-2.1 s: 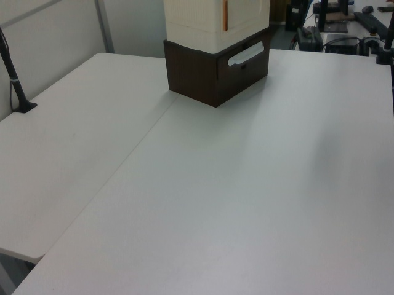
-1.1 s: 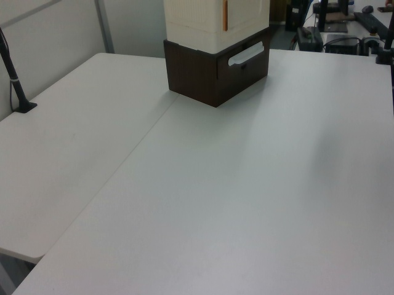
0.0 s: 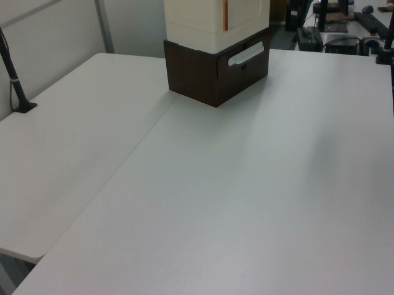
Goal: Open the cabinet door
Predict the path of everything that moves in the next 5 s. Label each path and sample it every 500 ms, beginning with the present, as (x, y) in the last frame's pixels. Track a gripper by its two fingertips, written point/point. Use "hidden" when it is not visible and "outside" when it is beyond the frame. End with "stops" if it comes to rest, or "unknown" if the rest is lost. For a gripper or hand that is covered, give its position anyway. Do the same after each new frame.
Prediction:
gripper: (301, 16)/(294, 24) (294, 17)/(286, 25) (274, 12)/(265, 21) (243, 10)/(235, 14) (235, 5)/(227, 9) (237, 3)/(229, 6) (235, 4)/(227, 7) outside/(225, 2) (232, 2)/(223, 5) (229, 4)/(223, 6) (226, 5)/(224, 6)

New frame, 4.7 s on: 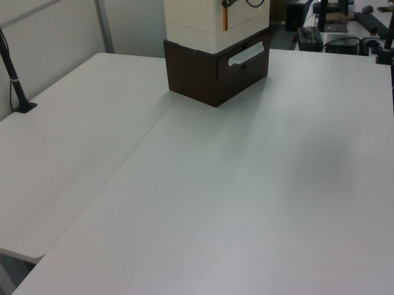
cream cabinet door with orange handle: (243, 6) (243, 6) (243, 6) (247, 7) (251, 8) (261, 9) (272, 9) (281, 7) (287, 5) (290, 4) (291, 4)
gripper: (226, 5)/(223, 6) (226, 5)/(224, 6) (228, 7)/(225, 8) (238, 13)/(235, 14) (247, 16)/(244, 18) (264, 17)/(262, 18) (285, 15)/(283, 17) (303, 10)/(301, 12) (317, 4)/(315, 8) outside outside

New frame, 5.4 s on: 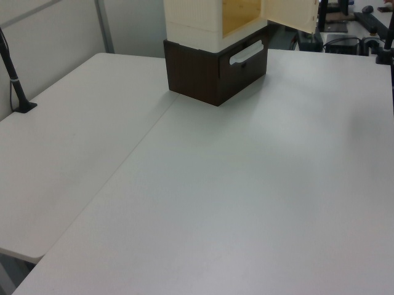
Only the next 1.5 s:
gripper: outside (303, 1)/(293, 5) (295, 15)/(285, 23) (296, 13)/(288, 23)

